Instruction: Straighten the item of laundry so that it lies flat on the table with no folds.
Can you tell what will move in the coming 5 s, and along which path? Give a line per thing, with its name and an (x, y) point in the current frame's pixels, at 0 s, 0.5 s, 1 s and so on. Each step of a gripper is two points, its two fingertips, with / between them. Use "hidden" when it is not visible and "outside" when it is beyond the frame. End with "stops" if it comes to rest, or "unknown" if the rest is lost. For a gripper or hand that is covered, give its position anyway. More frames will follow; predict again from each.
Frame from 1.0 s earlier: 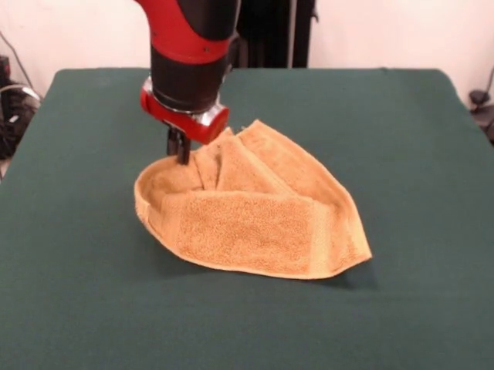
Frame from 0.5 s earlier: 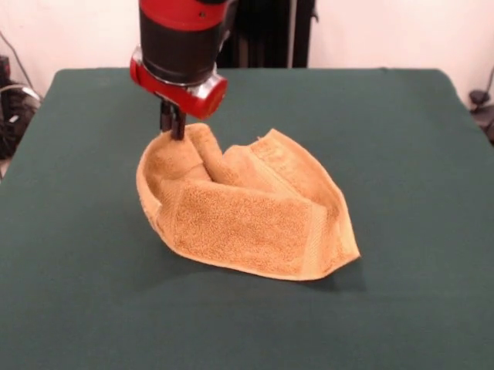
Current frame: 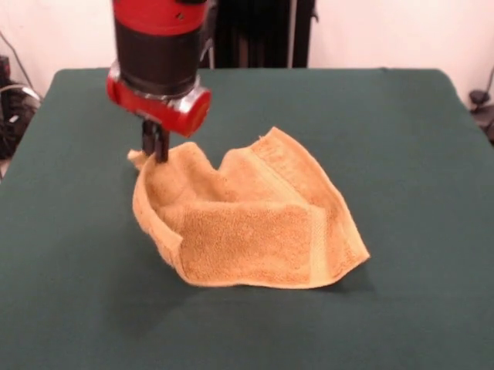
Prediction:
orange towel: (245, 216) (241, 234) (236, 240) (237, 242) (237, 248) (235, 252) stops
gripper: (155, 157)/(155, 157) (111, 244)/(111, 244) (109, 259)/(109, 259) (112, 264)/(112, 264) (115, 281)/(115, 281) (118, 294)/(118, 294) (118, 294)/(118, 294) (125, 293)/(102, 296) (131, 293)/(94, 297) (161, 273)/(123, 278) (223, 260)/(183, 267)

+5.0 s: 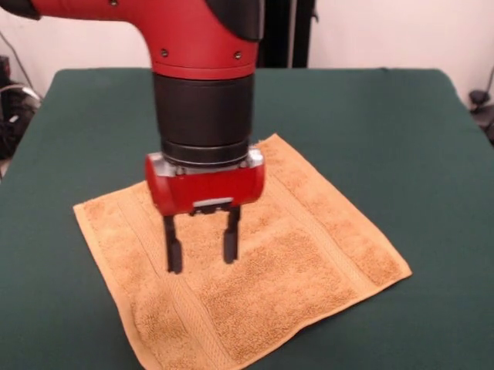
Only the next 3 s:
gripper: (218, 260)/(178, 266) (245, 271)/(206, 279) (252, 295)/(216, 303) (252, 330)/(216, 337) (254, 353)/(216, 359) (268, 290)/(229, 298) (238, 216)/(191, 221)

